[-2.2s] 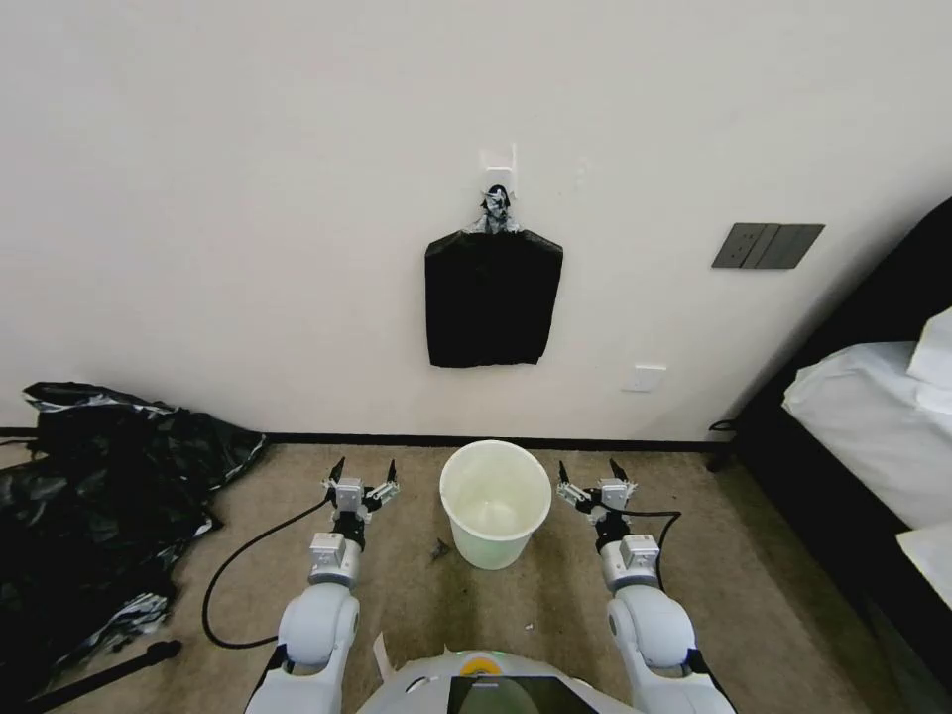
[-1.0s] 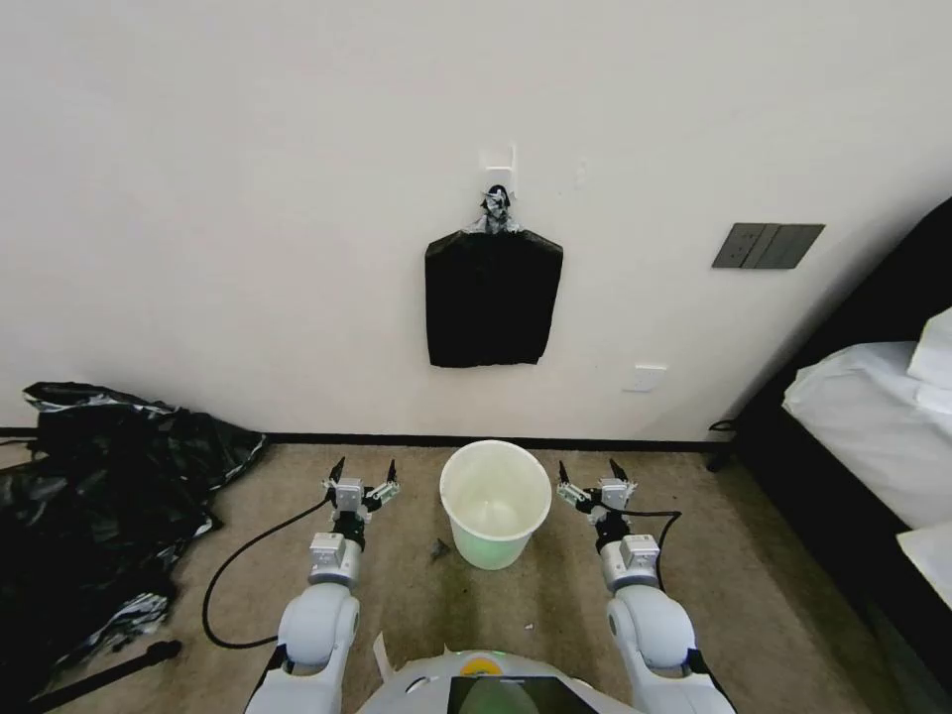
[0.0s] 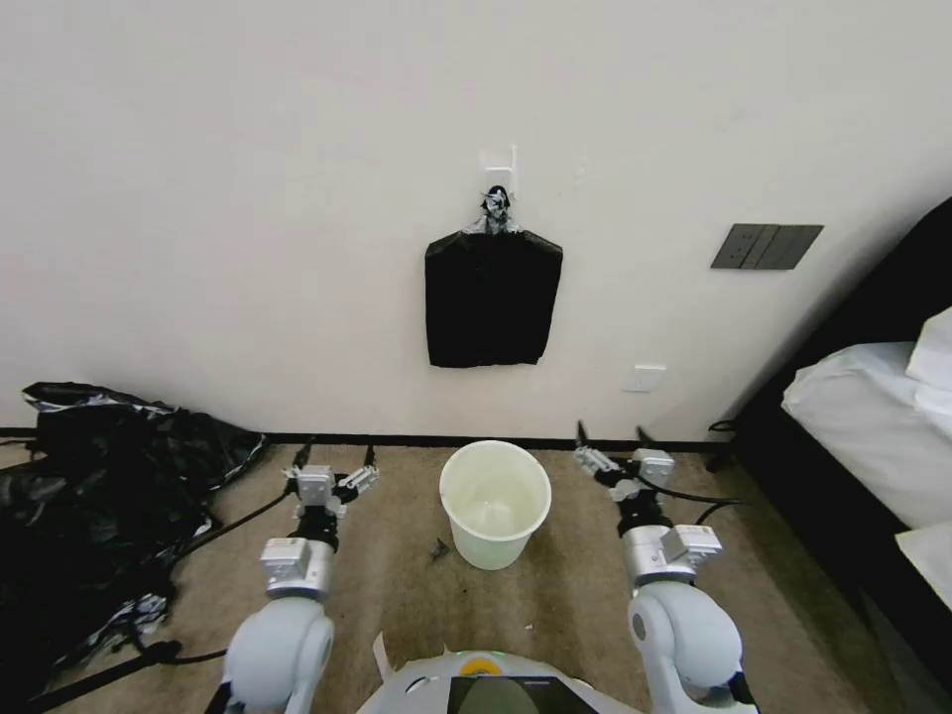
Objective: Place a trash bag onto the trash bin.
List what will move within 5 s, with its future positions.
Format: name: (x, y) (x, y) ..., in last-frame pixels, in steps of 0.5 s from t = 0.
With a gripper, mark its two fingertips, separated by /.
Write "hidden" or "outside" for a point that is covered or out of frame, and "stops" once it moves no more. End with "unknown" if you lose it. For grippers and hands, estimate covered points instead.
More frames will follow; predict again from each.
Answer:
robot's left gripper: (310, 440)/(370, 440) (298, 435)/(363, 435) (298, 442)/(362, 443) (297, 443)/(362, 444) (290, 446)/(356, 447) stops
robot's right gripper: (634, 429)/(578, 424) (622, 433)/(570, 426) (624, 427)/(574, 418) (565, 372)/(549, 343) (525, 285)/(536, 233) (508, 240)/(516, 183) (498, 229)/(502, 190) (494, 239)/(496, 205) (504, 235)/(505, 202) (501, 220)/(501, 210) (494, 233)/(494, 233)

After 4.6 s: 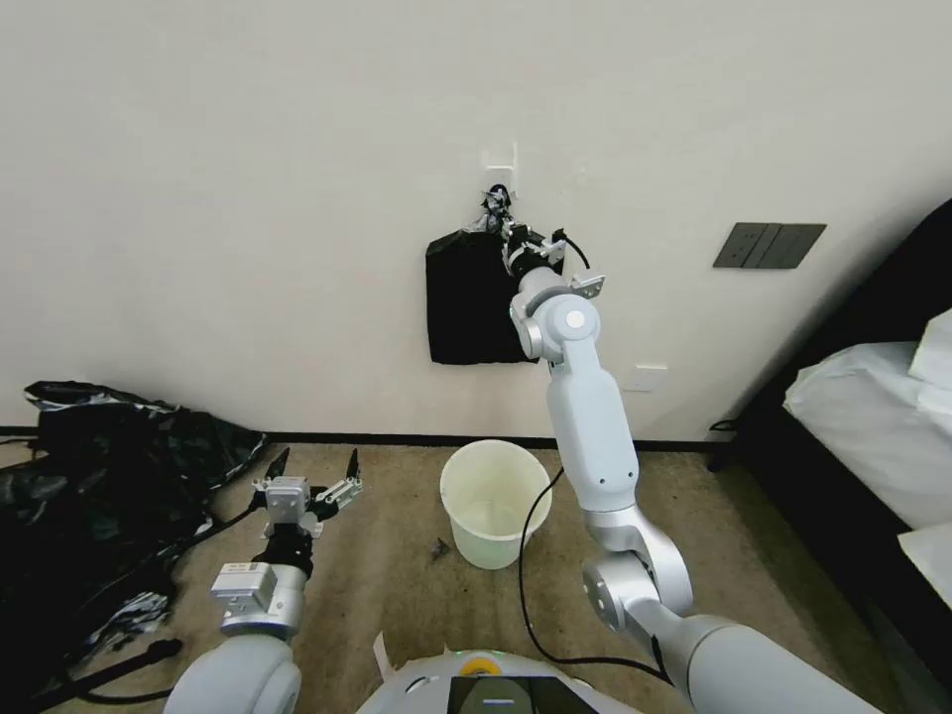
robot's right gripper: (502, 217)/(502, 211) (492, 242)/(492, 241) (490, 236)/(489, 225) (506, 243)/(503, 205) (506, 239)/(503, 201) (501, 224)/(500, 211) (500, 214)/(500, 214) (495, 229)/(495, 229) (483, 264)/(483, 263) (486, 337)/(486, 336) (492, 373)/(492, 373)

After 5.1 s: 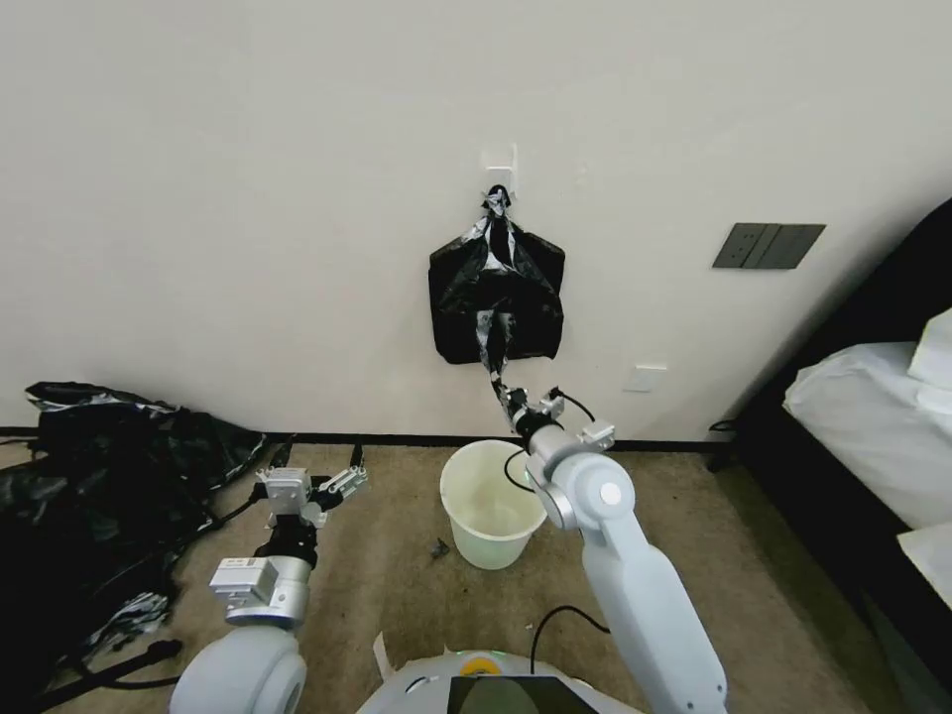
robot's left gripper: (293, 439)/(360, 438) (296, 433)/(362, 433) (324, 398)/(386, 409) (372, 325)/(428, 346) (396, 324)/(451, 349) (391, 336)/(446, 361) (400, 315)/(454, 345) (421, 303)/(467, 337) (431, 308)/(462, 333) (438, 310)/(480, 343) (441, 302)/(466, 320)
robot's right gripper: (495, 381)/(495, 381) (499, 400)/(499, 400) (484, 363)/(484, 363) (491, 401)/(491, 401) (499, 425)/(499, 425) (493, 411)/(493, 411) (480, 388)/(480, 388) (473, 389)/(473, 388) (472, 386)/(472, 386) (468, 385)/(468, 385) (480, 386)/(480, 386)

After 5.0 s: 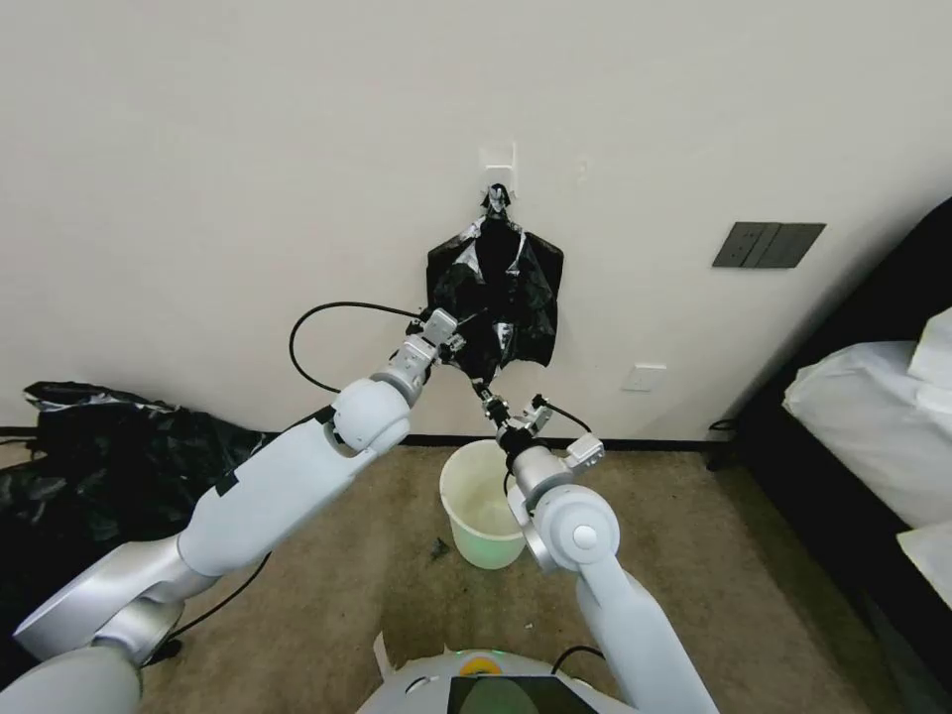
black trash bag: (489, 303) (492, 302) (491, 302) (489, 302) (488, 302) (489, 301) (489, 300) (488, 302) (486, 301) (489, 299) (496, 342)
robot's left gripper: (441, 303)/(466, 321) (442, 299)/(445, 301) (443, 299)/(443, 299) (448, 300)/(448, 300) (445, 302)/(445, 302) (446, 302)/(446, 302) (448, 309)/(448, 309) (445, 318)/(445, 318) (444, 317)/(444, 317) (436, 320)/(436, 320) (438, 370)/(438, 370)
robot's right gripper: (480, 386)/(480, 386) (487, 387)/(486, 385) (547, 341)/(515, 338) (521, 319)/(467, 327) (541, 314)/(489, 326) (543, 328)/(493, 342) (561, 313)/(511, 326) (555, 315)/(509, 325) (535, 321)/(516, 323) (541, 322)/(540, 322) (558, 374)/(558, 374)

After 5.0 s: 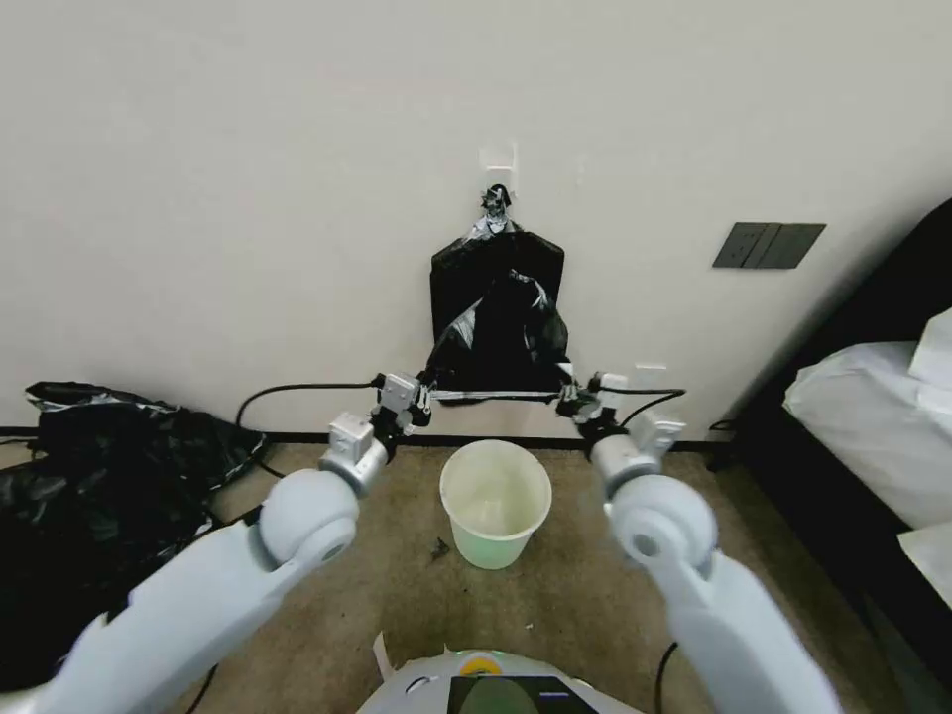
black trash bag: (497, 345) (493, 388) (489, 430) (491, 443) (495, 448) (494, 477) (493, 512) stops
robot's left gripper: (437, 369)/(437, 369) (442, 413)/(443, 414) (440, 433)/(440, 433) (433, 409)/(433, 409) (453, 433)/(453, 433) (438, 484)/(438, 484) (426, 522)/(427, 522) (427, 515)/(427, 515) (427, 507)/(427, 507) (423, 498)/(423, 498) (418, 504)/(433, 507)
robot's right gripper: (559, 373)/(559, 373) (555, 408)/(555, 408) (520, 445)/(520, 445) (506, 435)/(506, 435) (538, 459)/(538, 459) (547, 494)/(547, 494) (550, 544)/(550, 544) (548, 533)/(548, 533) (545, 526)/(545, 526) (544, 520)/(544, 520) (561, 541)/(543, 531)

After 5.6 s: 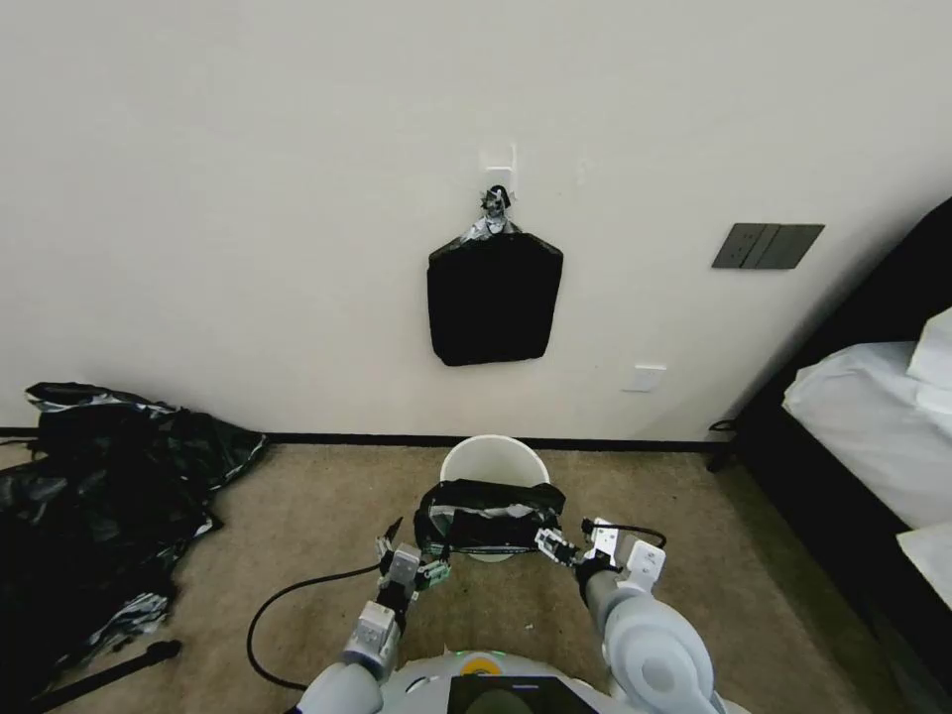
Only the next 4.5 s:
black trash bag: (488, 516) (488, 518) (489, 518) (488, 518) (488, 518) (488, 519) (489, 520) (484, 496) (480, 473) (478, 458)
pale green trash bin: (492, 497) (492, 497) (492, 497) (492, 497) (492, 497) (492, 497) (494, 497) (501, 484) (509, 472) (513, 464)
robot's left gripper: (403, 519)/(449, 536) (395, 494)/(442, 513) (377, 468)/(432, 481) (303, 460)/(368, 458) (281, 453)/(351, 446) (287, 454)/(358, 449) (303, 458)/(373, 456) (302, 453)/(373, 451) (303, 439)/(373, 437) (293, 438)/(364, 433)
robot's right gripper: (587, 547)/(541, 524) (588, 502)/(537, 497) (588, 436)/(538, 432) (529, 400)/(498, 420) (523, 420)/(501, 441) (511, 442)/(496, 457) (500, 451)/(497, 454) (506, 437)/(506, 438) (554, 442)/(554, 442) (552, 476)/(551, 476)

